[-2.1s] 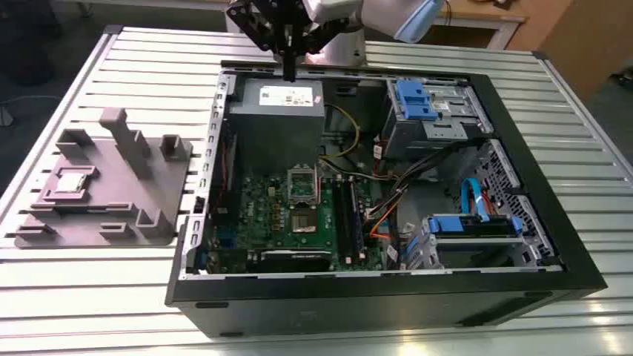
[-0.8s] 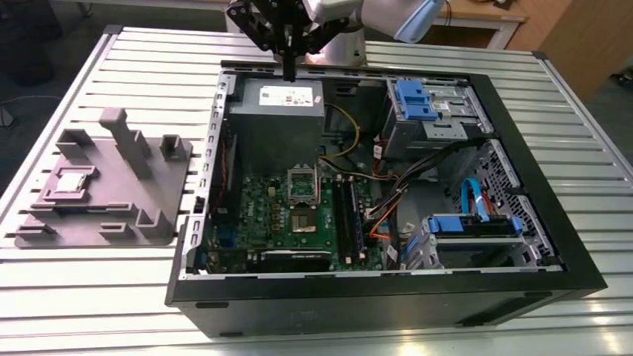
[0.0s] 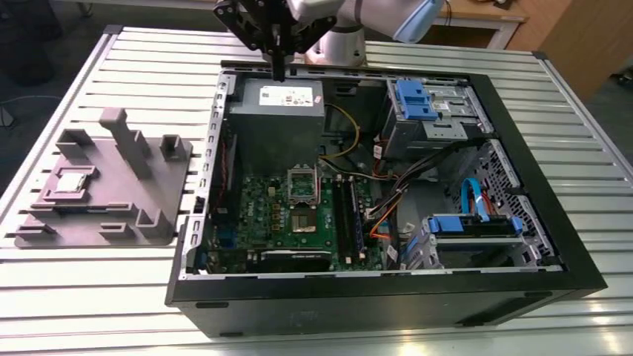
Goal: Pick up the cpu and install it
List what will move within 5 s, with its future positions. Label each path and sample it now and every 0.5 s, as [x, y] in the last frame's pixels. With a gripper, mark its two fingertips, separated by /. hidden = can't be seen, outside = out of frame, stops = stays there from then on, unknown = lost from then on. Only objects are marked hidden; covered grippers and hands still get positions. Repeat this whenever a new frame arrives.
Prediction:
gripper: [281, 80]/[281, 80] [275, 80]/[275, 80] [275, 80]/[274, 80] [275, 80]/[274, 80] [274, 80]/[274, 80] [267, 80]/[267, 80] [258, 80]/[258, 80] [249, 80]/[249, 80] [249, 80]/[248, 80] [246, 80]/[246, 80] [240, 79]/[240, 79]

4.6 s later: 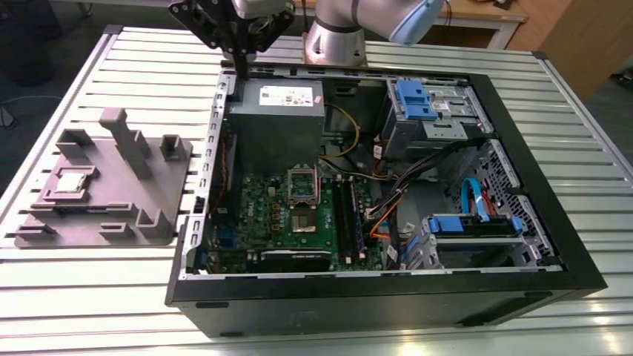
gripper: [245, 80]/[245, 80] [239, 79]/[238, 79] [233, 79]/[233, 79] [229, 79]/[229, 79] [228, 79]/[227, 79] [227, 79]/[226, 79] [223, 79]/[223, 79] [221, 79]/[220, 79] stops

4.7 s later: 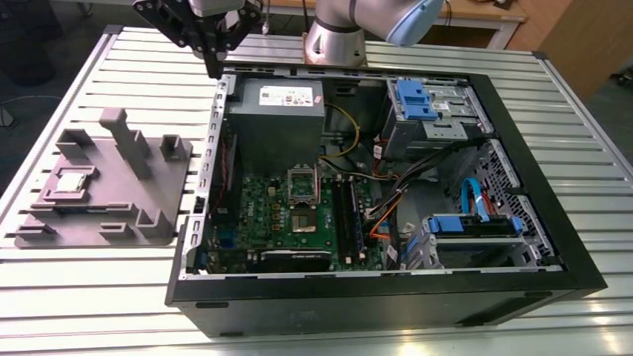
gripper: [218, 79]/[218, 79] [216, 79]/[216, 79] [212, 79]/[211, 79] [207, 79]/[207, 79] [202, 79]/[202, 79] [198, 79]/[197, 79] [191, 79]/[191, 79] [186, 79]/[186, 79] [181, 79]/[181, 79] [176, 79]/[176, 79] [171, 79]/[171, 79]

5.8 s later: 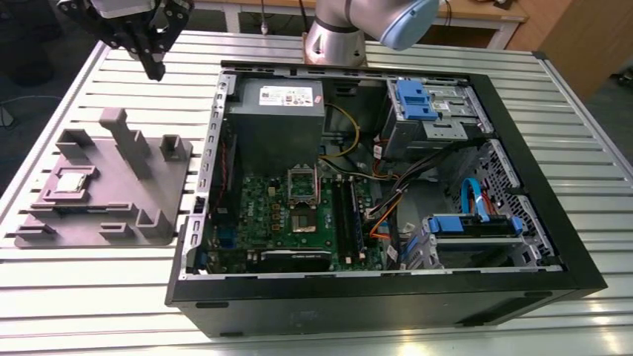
gripper: [158, 82]/[158, 82] [148, 84]/[148, 84] [139, 85]/[138, 85] [129, 86]/[129, 86] [127, 87]/[127, 87] [127, 87]/[127, 87] [124, 87]/[124, 87] [120, 88]/[120, 88] [114, 89]/[114, 89] [109, 90]/[109, 90] [108, 90]/[107, 90]

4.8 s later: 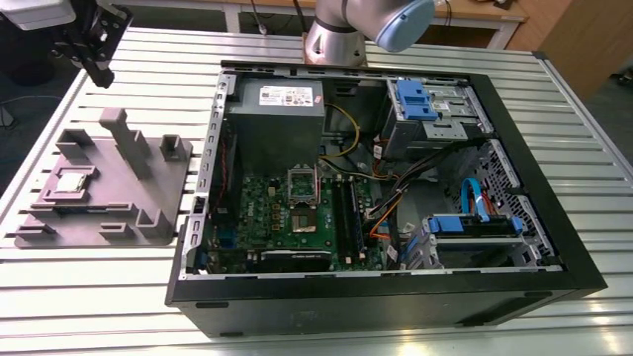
gripper: [108, 90]/[108, 90] [107, 90]/[107, 90] [104, 91]/[104, 91] [101, 92]/[101, 92] [99, 94]/[99, 94] [95, 98]/[95, 98] [91, 102]/[90, 102] [85, 107]/[85, 107] [81, 111]/[81, 111] [74, 115]/[74, 115] [67, 118]/[67, 118]

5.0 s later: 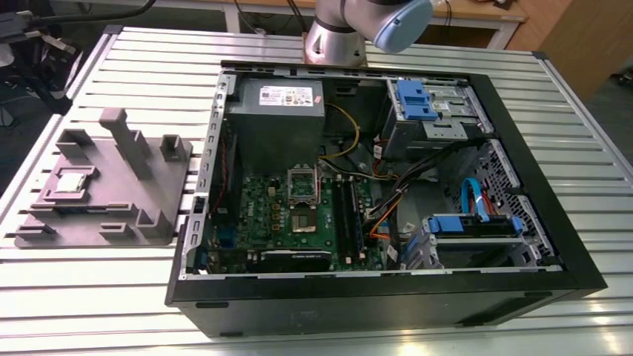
gripper: [67, 118]/[67, 118] [61, 119]/[61, 119] [59, 120]/[59, 120] [58, 125]/[58, 125] [54, 130]/[54, 130] [52, 134]/[52, 134] [48, 137]/[48, 137] [45, 140]/[45, 140] stops

